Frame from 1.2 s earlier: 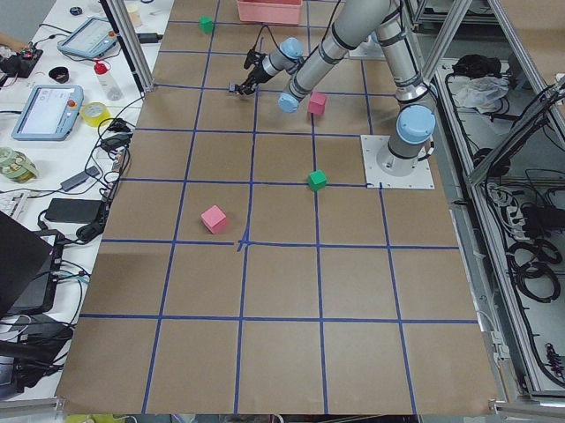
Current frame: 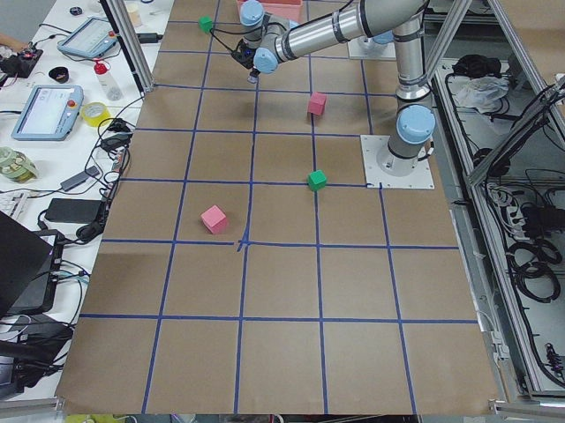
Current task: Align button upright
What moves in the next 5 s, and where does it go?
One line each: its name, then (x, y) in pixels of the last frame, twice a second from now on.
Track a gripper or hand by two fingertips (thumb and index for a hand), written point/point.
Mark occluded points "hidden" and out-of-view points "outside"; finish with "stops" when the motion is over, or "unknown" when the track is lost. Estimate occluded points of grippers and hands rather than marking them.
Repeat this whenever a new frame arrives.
human hand: (24, 51)/(30, 49) (24, 51)/(30, 48) (24, 48)/(31, 45) (26, 42)/(33, 37) (26, 40)/(34, 35) (26, 43)/(32, 39) stops
robot's left gripper: (260, 73)/(253, 68) (261, 72)/(253, 69) (263, 76)/(255, 72) (263, 78)/(256, 75) (263, 82)/(256, 78) (263, 81)/(246, 73) (258, 81)/(243, 66) (260, 89)/(256, 73) (262, 72)/(261, 56) (263, 68)/(260, 53) (263, 58)/(260, 41)

